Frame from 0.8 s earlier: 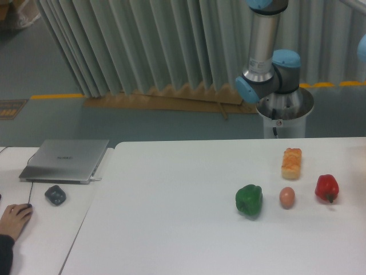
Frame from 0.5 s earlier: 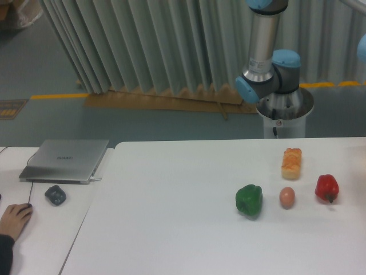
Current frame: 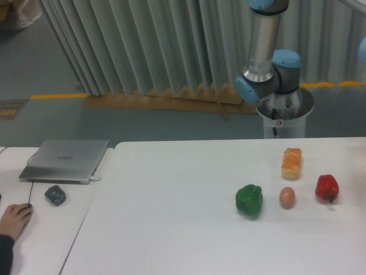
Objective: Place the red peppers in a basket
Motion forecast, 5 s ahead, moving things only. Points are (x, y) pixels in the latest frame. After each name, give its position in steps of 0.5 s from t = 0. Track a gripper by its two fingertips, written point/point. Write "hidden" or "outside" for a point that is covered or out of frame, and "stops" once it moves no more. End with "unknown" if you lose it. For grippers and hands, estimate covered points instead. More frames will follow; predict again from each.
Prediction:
gripper: outside outside outside outside outside (365, 172)/(328, 163) (353, 167)/(317, 165) (347, 172)/(314, 173) (338, 189)/(306, 191) (339, 190)/(309, 192) (334, 194)/(319, 194)

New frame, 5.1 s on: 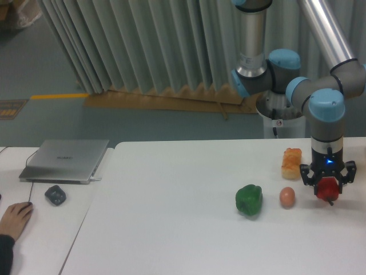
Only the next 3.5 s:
red bell pepper: (327, 190) (349, 165) hidden hidden hidden hidden hidden hidden
gripper: (335, 194)/(320, 194) (358, 169)/(343, 169) outside outside outside outside outside outside

